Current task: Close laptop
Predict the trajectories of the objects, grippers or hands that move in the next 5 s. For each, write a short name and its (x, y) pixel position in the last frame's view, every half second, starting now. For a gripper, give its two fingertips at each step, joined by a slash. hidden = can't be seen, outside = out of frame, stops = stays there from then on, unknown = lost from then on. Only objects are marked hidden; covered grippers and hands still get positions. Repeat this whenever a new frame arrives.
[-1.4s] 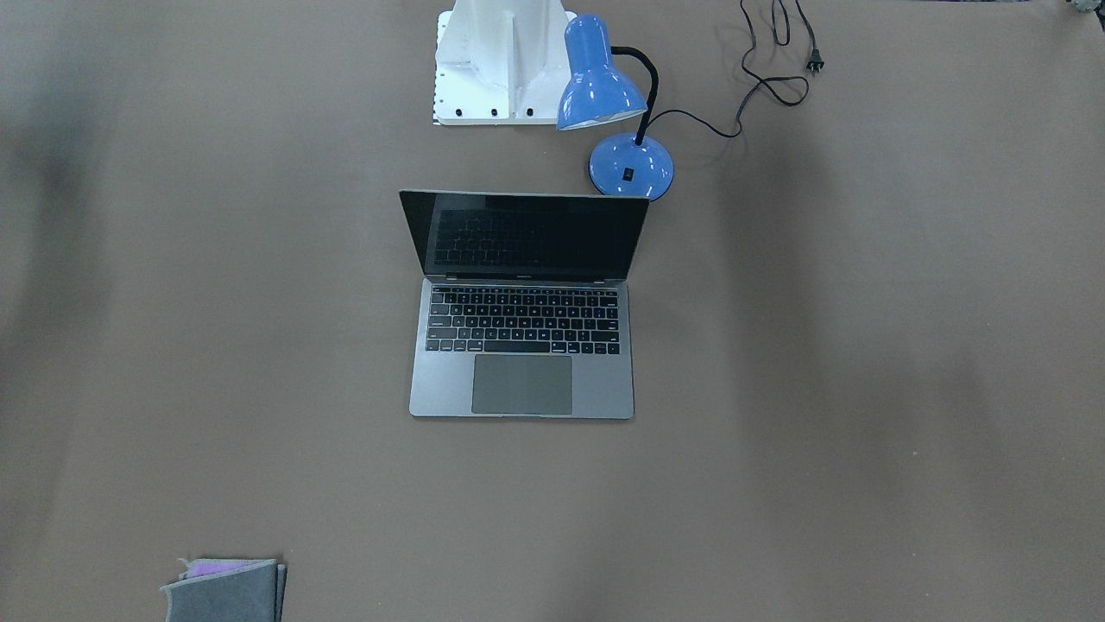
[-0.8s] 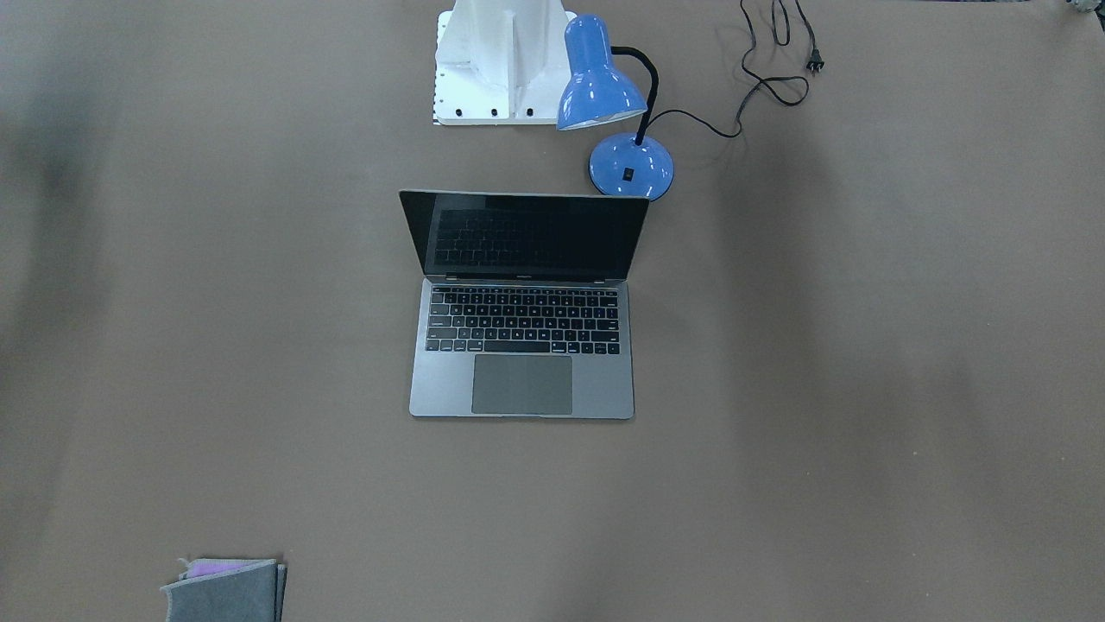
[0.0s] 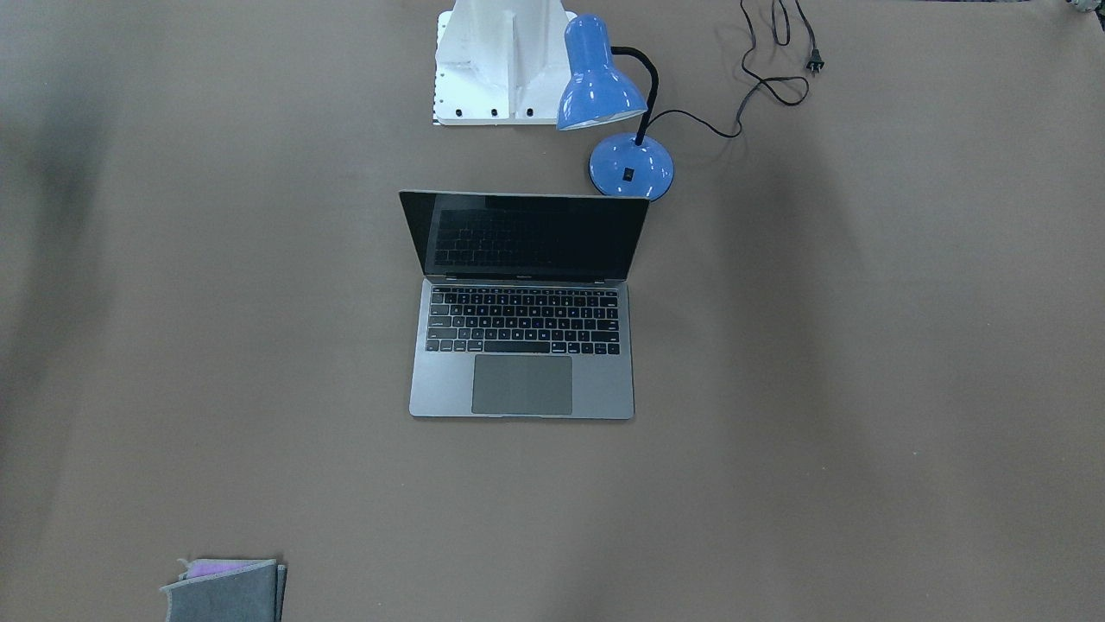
robot's left gripper: outside outside outside/(1036, 255) (905, 255)/(856, 224) (772, 194)/(767, 191) (679, 164)/(679, 164) (657, 178)/(657, 178) (644, 183)/(644, 183) (630, 188)/(630, 188) (627, 191)/(627, 191) (624, 204)/(624, 204)
robot's right gripper: outside outside (78, 231)/(10, 249) (199, 143)/(162, 156) (257, 98)/(257, 98) (353, 89)/(353, 89) (419, 96)/(419, 96) (430, 144)/(430, 144) (423, 169)/(423, 169) (421, 184)/(421, 184) (414, 208)/(414, 208)

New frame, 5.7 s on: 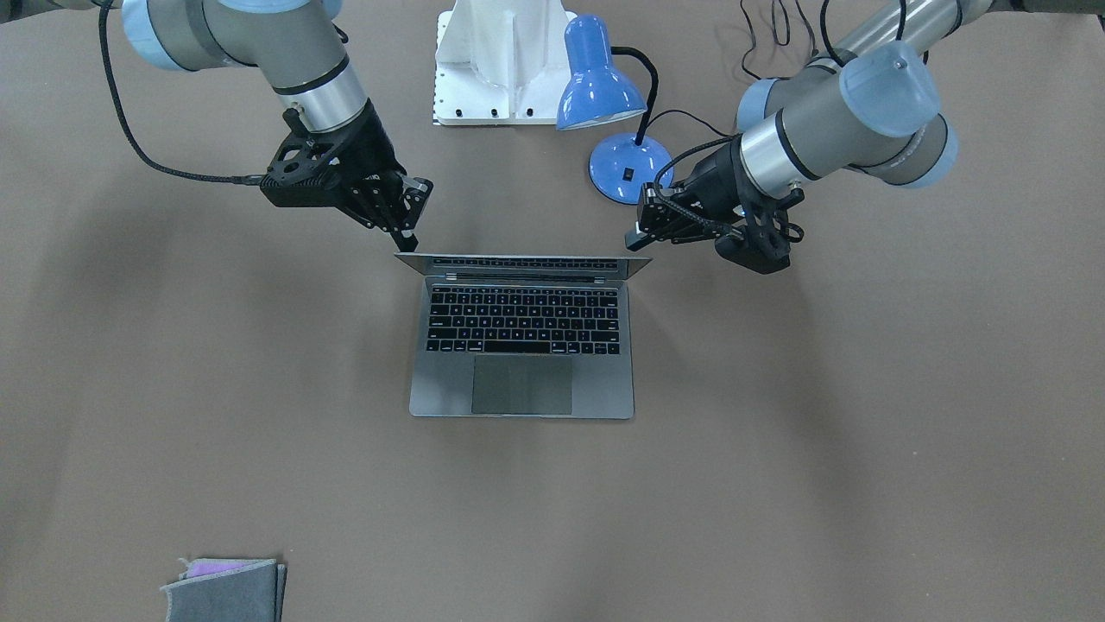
robot's left gripper: (627, 245)/(627, 245) (631, 290)/(631, 290) (628, 343)/(628, 343) (621, 367)/(621, 367) (617, 375)/(617, 375) (615, 380)/(615, 380) (608, 379)/(608, 379) (672, 348)/(672, 348) (836, 308)/(814, 301) (1054, 301)/(980, 275) outside
robot's right gripper: (408, 247)/(408, 247) (409, 282)/(409, 282) (412, 304)/(412, 304) (417, 335)/(417, 335) (417, 350)/(417, 350) (418, 356)/(418, 356) (415, 361)/(415, 361) (346, 371)/(346, 371) (225, 386)/(194, 382) (16, 312)/outside outside

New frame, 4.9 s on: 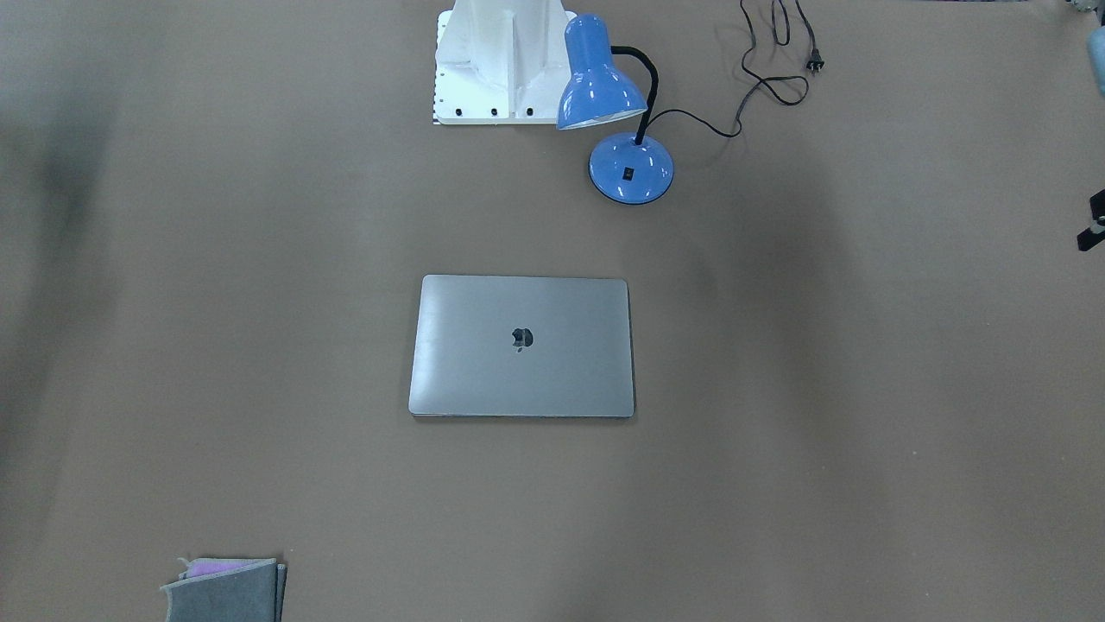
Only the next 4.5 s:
robot's left gripper: outside/(1092, 244) outside outside outside stops

